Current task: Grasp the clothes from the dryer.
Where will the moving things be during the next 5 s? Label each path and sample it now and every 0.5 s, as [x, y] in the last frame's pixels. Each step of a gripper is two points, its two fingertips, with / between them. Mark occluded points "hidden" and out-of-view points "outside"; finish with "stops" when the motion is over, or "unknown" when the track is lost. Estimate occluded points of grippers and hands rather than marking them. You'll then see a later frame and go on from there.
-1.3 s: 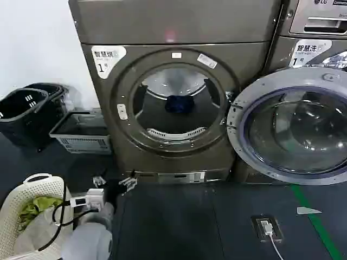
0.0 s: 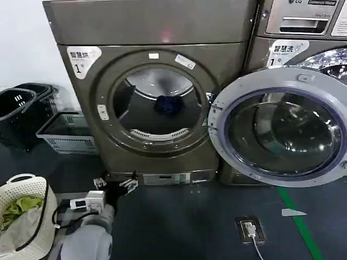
dark blue cloth: [169, 105] [160, 105] [154, 105] [154, 106] [154, 111] [152, 116] [151, 122] [151, 128] [148, 135] hidden hidden

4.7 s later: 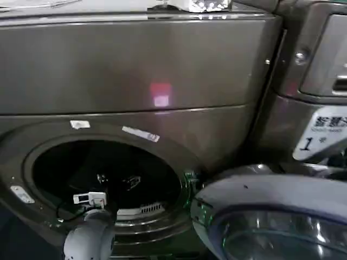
black robot gripper: [109, 165]/[137, 167] [109, 165]/[137, 167] [110, 164]/[136, 166] [110, 162]/[134, 163] [114, 169]/[136, 170] [117, 177]/[137, 178] [117, 180]/[135, 181] [122, 180]/[129, 181] [123, 178]/[127, 178] [120, 174]/[124, 174] [118, 170]/[122, 171]

